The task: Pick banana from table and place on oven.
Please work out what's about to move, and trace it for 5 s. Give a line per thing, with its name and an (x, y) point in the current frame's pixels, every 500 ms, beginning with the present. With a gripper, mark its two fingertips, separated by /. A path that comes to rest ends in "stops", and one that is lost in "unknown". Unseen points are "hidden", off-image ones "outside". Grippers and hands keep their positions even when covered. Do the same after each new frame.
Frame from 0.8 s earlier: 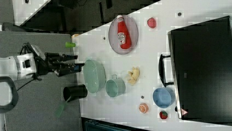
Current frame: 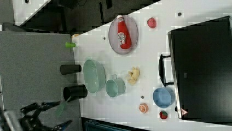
black two-finger gripper: (60, 103)/(72, 121) (93, 88)/(103, 103) (116, 79)/(125, 91) (125, 78)/(133, 90) (133, 78)/(140, 88) (132, 77)/(135, 81) (120, 74)/(123, 77) (105, 70)/(108, 74) (88, 72)/(90, 76) (98, 74)/(102, 79) (138, 71)/(143, 76)

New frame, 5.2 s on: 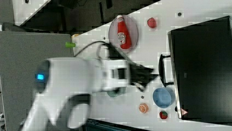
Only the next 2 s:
black two-finger gripper: (154, 70)/(159, 75) (174, 75)/(179, 81) (177, 78)/(183, 84) (126, 73)/(137, 84) (92, 69)/(105, 83)

